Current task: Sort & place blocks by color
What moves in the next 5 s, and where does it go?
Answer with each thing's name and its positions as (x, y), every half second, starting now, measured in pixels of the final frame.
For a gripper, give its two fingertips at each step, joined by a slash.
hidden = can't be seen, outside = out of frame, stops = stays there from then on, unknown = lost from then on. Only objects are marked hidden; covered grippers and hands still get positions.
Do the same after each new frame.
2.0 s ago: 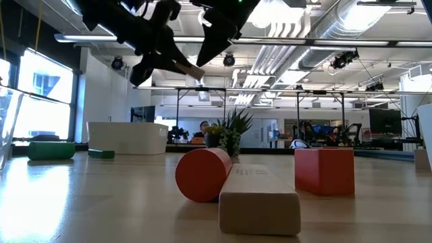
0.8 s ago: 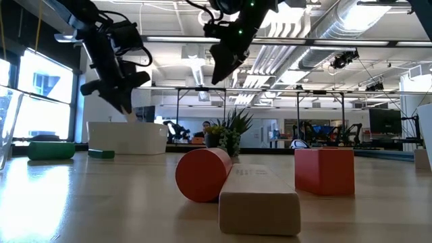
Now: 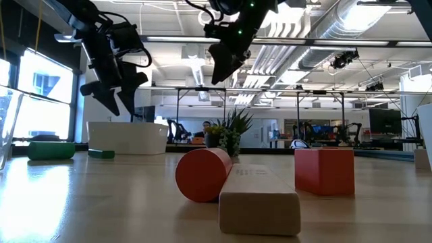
robot's left gripper: (119, 115)/(132, 114) (122, 116)/(135, 113) (129, 109)/(141, 104) (117, 94)/(127, 90) (94, 97)/(101, 90) (75, 96)/(88, 88) (69, 97)/(87, 92) (71, 109)/(89, 108) (71, 110)/(88, 109) (71, 110)/(89, 110) (59, 121)/(77, 123)
robot's right gripper: (213, 84)/(219, 81) (210, 81)/(218, 80) (208, 78)/(219, 79) (202, 72)/(217, 78) (212, 73)/(227, 80) (221, 75)/(232, 81) (235, 79)/(240, 84) stops

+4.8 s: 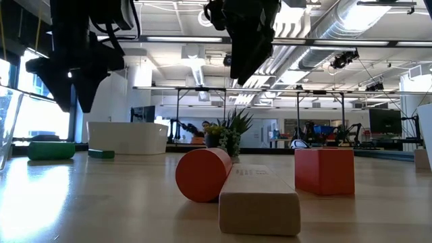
green cylinder: (51, 151) (51, 151) (52, 151) (64, 140) (116, 87) (144, 42) (156, 25) (159, 25) (194, 29) (279, 35) (365, 42)
robot's left gripper: (68, 112)/(86, 112) (36, 137)/(53, 142) (35, 155)/(48, 160) (50, 155)/(54, 155) (119, 99)/(121, 90) (150, 53)/(148, 41) (164, 31)/(161, 20) (165, 33)/(162, 21) (165, 43)/(160, 22) (158, 58)/(153, 38) (158, 58)/(153, 39)
robot's right gripper: (233, 79)/(240, 85) (232, 78)/(240, 84) (228, 77)/(236, 83) (215, 71)/(227, 80) (178, 36)/(189, 56) (158, 9)/(166, 32) (155, 9)/(165, 31) (158, 16)/(163, 26) (170, 33)/(175, 42) (243, 66)/(248, 73) (357, 55)/(357, 62)

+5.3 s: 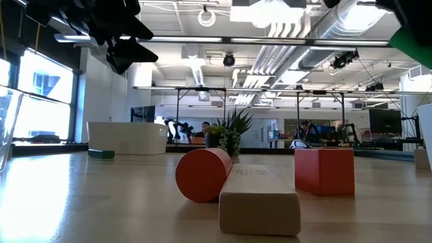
wooden cube: (424, 159) (424, 159) (424, 159) (424, 159) (424, 159) (424, 159) (424, 159) (424, 159) (424, 159) (424, 159) (405, 150)
robot's left gripper: (158, 58)/(153, 39) (158, 58)/(153, 39) (159, 60)/(155, 41) (159, 60)/(155, 41) (159, 60)/(155, 42) (161, 63)/(159, 46) (164, 71)/(167, 58) (164, 74)/(168, 62) stops
robot's right gripper: (430, 46)/(428, 48) outside outside outside (364, 56)/(382, 56) (393, 86)/(416, 89) (406, 111)/(423, 112) (413, 132)/(422, 129) (423, 152)/(429, 145) (428, 163)/(431, 155) (416, 156)/(419, 153)

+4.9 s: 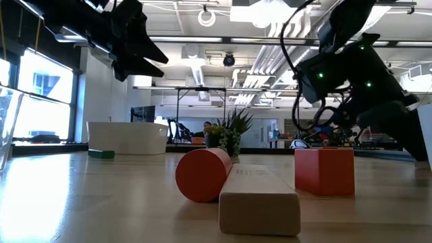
wooden cube: (424, 159) (330, 114) (236, 68) (199, 31) (184, 7) (178, 1) (168, 1) (166, 2) (160, 39) (151, 76) (138, 97)
robot's left gripper: (164, 74)/(168, 63) (165, 72)/(166, 60) (173, 51)/(169, 39) (175, 28)/(169, 17) (177, 12)/(172, 1) (178, 1)/outside outside outside (175, 24)/(174, 22) (158, 80)/(161, 80) (138, 102)/(142, 102)
robot's right gripper: (429, 160)/(431, 156) (322, 121)/(328, 122) (233, 65)/(240, 73) (196, 20)/(201, 32) outside/(189, 13) outside/(184, 3) outside/(170, 4) outside/(171, 3) outside/(177, 23) (180, 18)/(187, 42) (192, 42)/(200, 62)

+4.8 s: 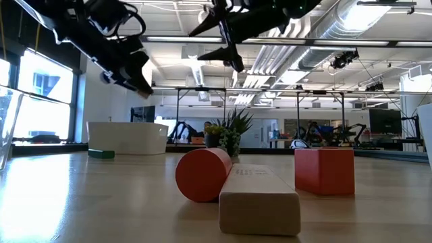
wooden cube: (144, 90) (129, 106) hidden hidden hidden hidden hidden hidden hidden hidden hidden
flat green block: (101, 154) (101, 154) (101, 154) (101, 154) (101, 154) (101, 154) (101, 154) (106, 150) (114, 145) (133, 128) (159, 104)
robot's left gripper: (148, 93)/(151, 92) (131, 109)/(138, 108) (131, 106)/(140, 105) (137, 92)/(139, 91) (130, 106)/(120, 107) (122, 135)/(107, 137) (112, 148)/(94, 149) (104, 159)/(88, 160) (110, 152)/(105, 152) (141, 128)/(137, 129) (168, 102)/(164, 104)
robot's right gripper: (188, 35)/(196, 56) (195, 43)/(202, 63) (199, 44)/(205, 65) (205, 53)/(210, 72) (204, 53)/(210, 72) (205, 54)/(211, 73) (205, 55)/(211, 73) (205, 55)/(211, 73) (204, 54)/(211, 73) (192, 38)/(202, 63) (184, 31)/(197, 57)

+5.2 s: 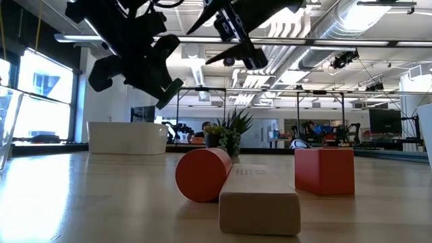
flat green block: (169, 94) (174, 86) (178, 78) (182, 74) (184, 76) (208, 77) (263, 77) (296, 76) hidden hidden hidden
robot's left gripper: (174, 95)/(170, 98) (183, 78)/(178, 82) (183, 77)/(178, 81) (187, 73)/(182, 78) (189, 71)/(182, 78) (191, 68)/(182, 78) (189, 73)/(183, 80) (188, 73)/(184, 79) (186, 75)/(184, 81) (185, 79)/(185, 83) (191, 72)/(192, 76)
robot's right gripper: (188, 34)/(204, 61) (192, 56)/(212, 82) (179, 53)/(198, 79) (171, 66)/(188, 88) (178, 75)/(180, 78) (195, 92)/(198, 94) (241, 88)/(245, 91) (322, 79)/(326, 80) outside outside outside

